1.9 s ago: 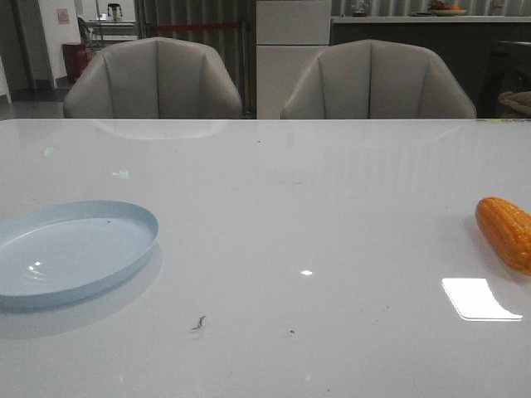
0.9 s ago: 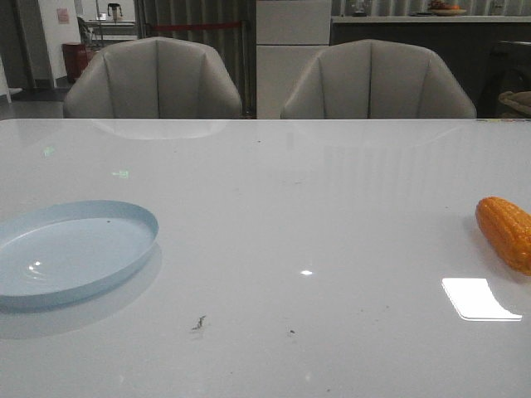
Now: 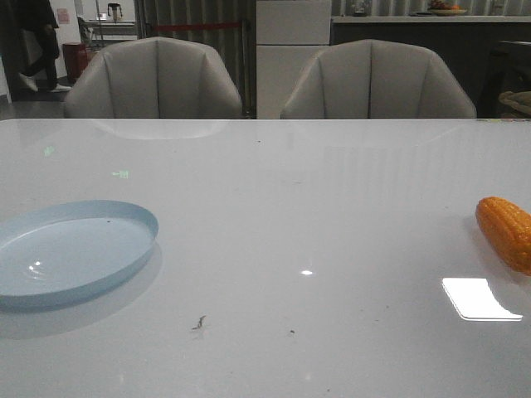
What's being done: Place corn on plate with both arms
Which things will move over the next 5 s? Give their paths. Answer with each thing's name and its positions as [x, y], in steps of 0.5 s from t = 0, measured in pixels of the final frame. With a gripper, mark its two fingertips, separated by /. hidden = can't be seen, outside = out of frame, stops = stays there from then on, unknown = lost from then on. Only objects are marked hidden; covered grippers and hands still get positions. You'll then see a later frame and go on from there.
light blue plate: [63, 253] [63, 253] [63, 253] [63, 253] [63, 253] [70, 242] [88, 215] [177, 132] [259, 157] [279, 233] [275, 247]
robot's left gripper: outside outside outside outside outside/[14, 222] outside/[8, 252] [5, 207]/[17, 205] [108, 115]/[118, 111] [191, 146]/[201, 142] [198, 233]/[211, 230] [183, 185]/[220, 180]

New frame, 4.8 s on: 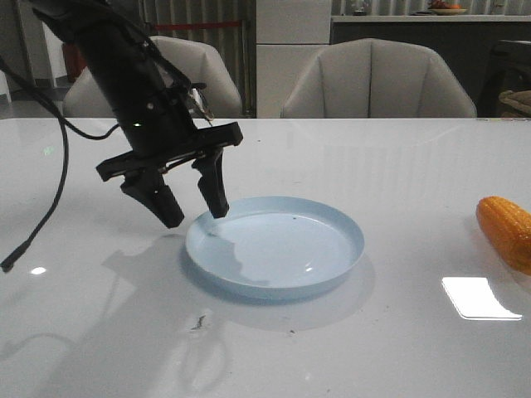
orange corn cob: [513, 236] [513, 236] [513, 236] [513, 236] [513, 236] [513, 236] [515, 234] [428, 150] [351, 204] [290, 245] [288, 244]
robot's left gripper: [184, 229]/[220, 222] [129, 66]/[165, 70] outside/[29, 19] outside outside outside outside outside stops
robot's right gripper: outside outside outside outside [502, 128]/outside [495, 202]/outside [490, 233]/outside [395, 150]/[431, 147] [257, 202]/[294, 190] [247, 253]/[292, 234] [298, 105]/[353, 105]

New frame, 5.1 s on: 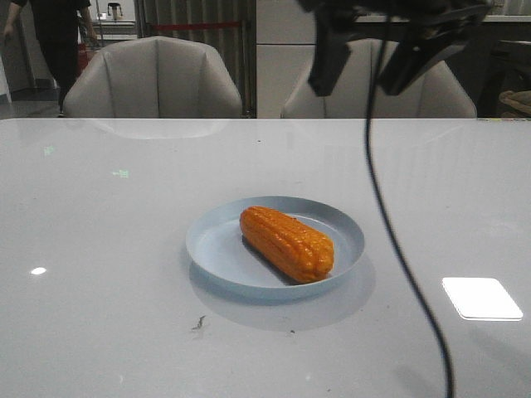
robot's right gripper: [332, 83]/[390, 86] outside outside stops

